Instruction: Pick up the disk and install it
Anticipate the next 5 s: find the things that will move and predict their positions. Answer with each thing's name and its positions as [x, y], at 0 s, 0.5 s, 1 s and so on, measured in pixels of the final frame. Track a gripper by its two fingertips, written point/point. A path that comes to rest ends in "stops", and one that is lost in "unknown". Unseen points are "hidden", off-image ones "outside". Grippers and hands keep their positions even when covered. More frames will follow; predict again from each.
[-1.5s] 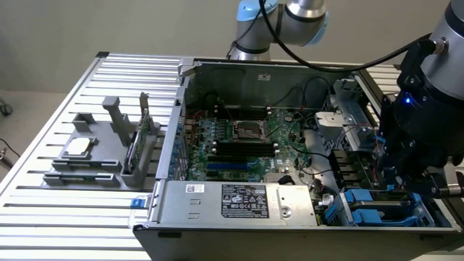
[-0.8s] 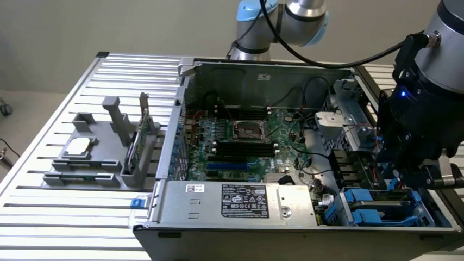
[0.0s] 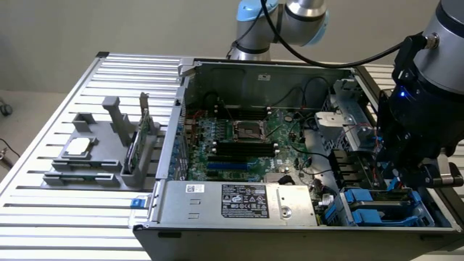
disk in blue caddy: [396, 179] [395, 180] [394, 180] [393, 181] [392, 181] [392, 181] [392, 182] [392, 182] [392, 185] [392, 190] [392, 194]
gripper: [393, 174]/[387, 160] [394, 175]/[387, 161] [394, 176]/[387, 162] [391, 177]/[385, 163] [391, 176]/[384, 162] [392, 176]/[385, 162] [391, 177]/[385, 163] [389, 173]/[387, 168] [387, 174]/[386, 170] [388, 178]/[386, 174] [389, 183]/[387, 179]

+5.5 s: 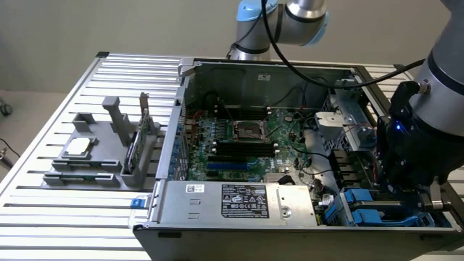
disk in blue caddy: [392, 198] [392, 199] [392, 201] [392, 203] [392, 204] stops

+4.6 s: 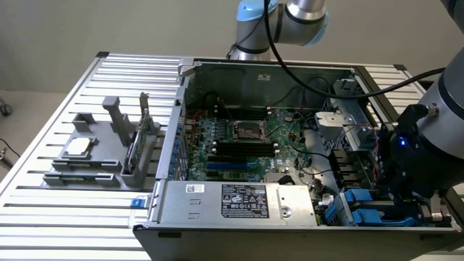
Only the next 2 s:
disk in blue caddy: [392, 210] [390, 207] [388, 204] [386, 202] [384, 200]
gripper: [390, 194]/[386, 184] [386, 191]/[382, 181] [383, 187]/[379, 177] [378, 179]/[378, 179] [376, 179]/[376, 179]

